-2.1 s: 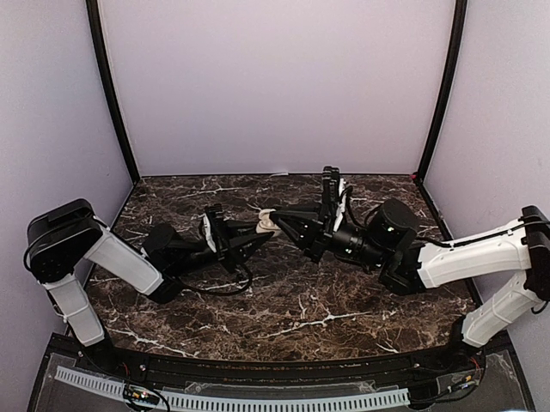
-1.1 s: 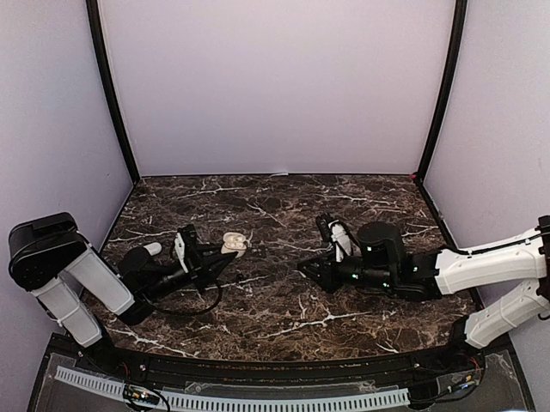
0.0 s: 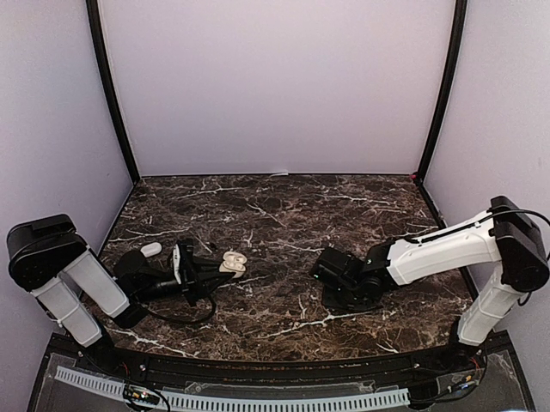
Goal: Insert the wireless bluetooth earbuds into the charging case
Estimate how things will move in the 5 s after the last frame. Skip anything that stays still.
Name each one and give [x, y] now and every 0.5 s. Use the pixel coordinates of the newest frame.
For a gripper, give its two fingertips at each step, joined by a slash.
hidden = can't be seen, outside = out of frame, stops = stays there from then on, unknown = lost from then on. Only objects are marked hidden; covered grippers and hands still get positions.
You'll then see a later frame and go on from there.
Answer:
beige charging case: [233, 264] [232, 264] [232, 265] [232, 266] [232, 267] [232, 268] [232, 268] [232, 268] [232, 269] [233, 270] [235, 275]
beige earbud: [238, 266] [237, 267] [237, 268] [237, 269] [237, 270] [237, 271] [237, 271] [237, 272] [237, 272] [238, 274] [240, 278]
beige earbud: hidden [333, 306] [333, 306] [333, 306] [333, 306] [333, 306] [333, 306] [332, 306] [329, 300] [315, 290] [287, 279]
robot's left gripper: [228, 266]/[230, 273] [227, 267]/[229, 274] [227, 268]/[229, 275] [227, 268]/[229, 275] [227, 270]/[229, 277] [227, 270]/[229, 277] [227, 270]/[229, 277] [227, 270]/[229, 277] [226, 270]/[228, 278] [227, 270]/[228, 278] [231, 277]/[232, 285]
robot's right gripper: [332, 299]/[337, 300] [319, 294]/[335, 291] [327, 308]/[329, 291] [338, 295]/[335, 281] [338, 298]/[334, 284] [338, 310]/[333, 296] [337, 307]/[333, 298] [334, 306]/[332, 299] [333, 303]/[331, 298] [322, 288]/[320, 282] [283, 281]/[282, 276]

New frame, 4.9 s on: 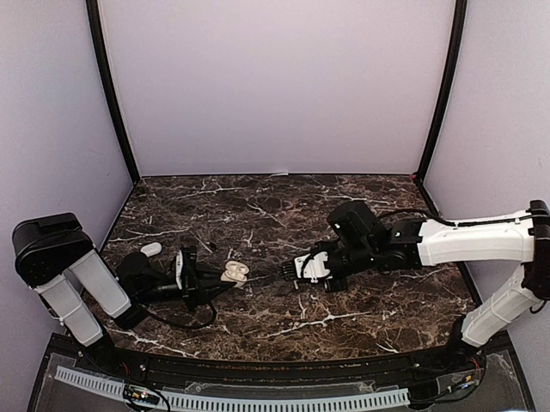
beige charging case: [235, 273] [237, 279] [238, 272] [241, 251] stops
beige earbud: [240, 276] [240, 283] [240, 276] [243, 254] hidden hidden hidden hidden hidden hidden [248, 255]
beige earbud: [297, 283] [261, 265] [248, 258] [248, 247] [242, 246] [239, 245] [238, 245] [238, 246] [239, 247] stops
robot's left gripper: [230, 275]/[231, 283] [233, 282]/[233, 290] [235, 272]/[235, 280] [238, 254]/[240, 261] stops
robot's right gripper: [298, 281]/[297, 276] [259, 266]/[259, 261] [248, 259]/[250, 255] [249, 252]/[251, 248] [243, 248]/[245, 244] [239, 249]/[240, 245] [239, 248]/[241, 244] [240, 250]/[241, 246] [239, 251]/[241, 247] [240, 257]/[243, 247] [240, 263]/[244, 248]

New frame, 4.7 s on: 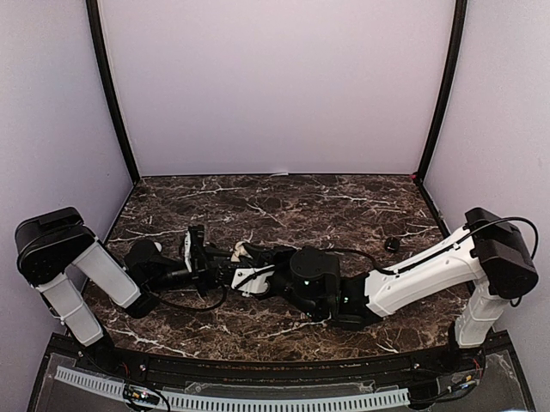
beige charging case: [242, 252] [243, 251] [245, 254] [246, 261] [245, 273] [245, 275] stops
beige earbud: hidden [248, 255] [250, 257] [251, 265] [250, 277] [250, 280] [250, 282] [250, 283] hidden hidden hidden
beige earbud: [241, 249] [242, 250] [243, 251] [244, 259] [243, 271] [243, 274] [242, 276] stops
robot's left gripper: [240, 256]/[241, 263] [240, 255]/[241, 262] [240, 257]/[241, 264] [241, 262]/[242, 270] [241, 273]/[241, 281] [241, 276]/[240, 285] stops
robot's right gripper: [240, 258]/[243, 246] [244, 263]/[248, 247] [255, 244]/[258, 237] [256, 241]/[264, 232] [251, 262]/[257, 255] [245, 265]/[249, 262] [243, 269]/[244, 268] [245, 270]/[247, 269] [245, 276]/[252, 268] [241, 287]/[249, 275] [235, 276]/[235, 276]

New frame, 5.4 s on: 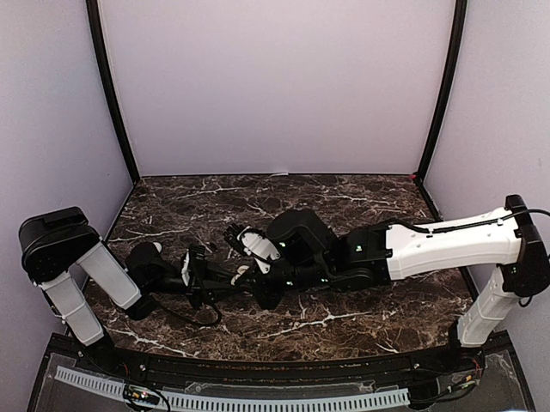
robot's right gripper: [237, 284]/[237, 284] [243, 280]/[243, 280] [243, 285]/[244, 284] [251, 267]/[255, 263] [247, 266]/[254, 259] [247, 271]/[253, 262] [244, 277]/[248, 268] [243, 279]/[247, 271] [245, 280]/[248, 273] [245, 279]/[249, 271] [251, 267]/[255, 261]

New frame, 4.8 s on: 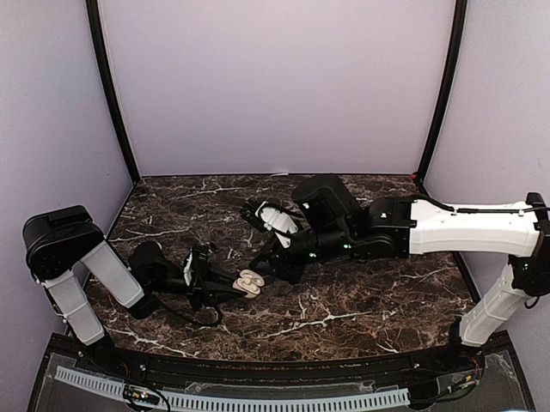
beige charging case: [248, 283] [248, 282] [248, 282] [248, 282] [250, 280] [249, 284] [236, 255] [223, 207] [237, 223] [243, 227] [246, 227]
robot's left gripper: [244, 284]/[242, 292] [244, 282]/[243, 290] [245, 282]/[243, 290] [245, 281]/[243, 289] [245, 282]/[243, 290] [245, 280]/[243, 289] [243, 271]/[243, 278] [219, 209]/[223, 210] [230, 227]/[235, 226] [242, 229]/[246, 227] [241, 229]/[246, 226]
robot's right gripper: [251, 266]/[256, 258] [250, 277]/[253, 271] [247, 279]/[249, 274] [246, 280]/[248, 276] [270, 253]/[272, 250] [254, 285]/[254, 285] [262, 269]/[262, 268] [297, 239]/[298, 238] [316, 235]/[317, 234] [343, 234]/[347, 233] [377, 231]/[403, 235]

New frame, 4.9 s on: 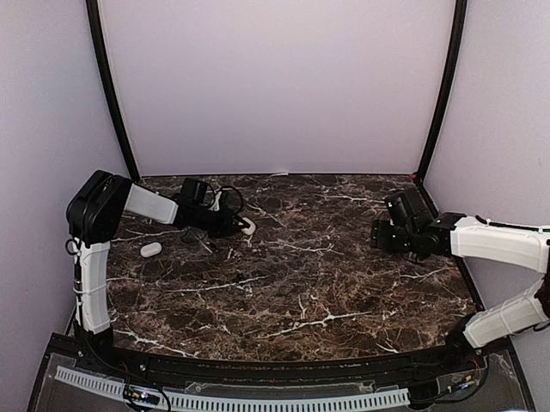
black charging case: hidden [392, 245] [392, 245] [392, 245] [364, 240] [327, 256] [295, 274] [274, 293] [255, 302] stops
robot's left gripper: [242, 229]/[246, 227] [236, 230]/[248, 220] [216, 228]/[237, 218] [203, 221]/[223, 214] [205, 223]/[219, 223] [220, 240]/[228, 261] [230, 254]/[233, 292] [242, 278]/[239, 312] [251, 287]/[249, 313] [252, 298]/[251, 310] [252, 296]/[252, 306]
robot's right gripper: [373, 232]/[398, 235] [382, 239]/[407, 244] [384, 242]/[403, 247] [386, 242]/[399, 245] [358, 238]/[371, 239] [315, 258]/[323, 255] [297, 286]/[301, 280] [278, 302]/[279, 294] [259, 311]/[259, 302] [256, 313]/[257, 305] [277, 299]/[281, 277]

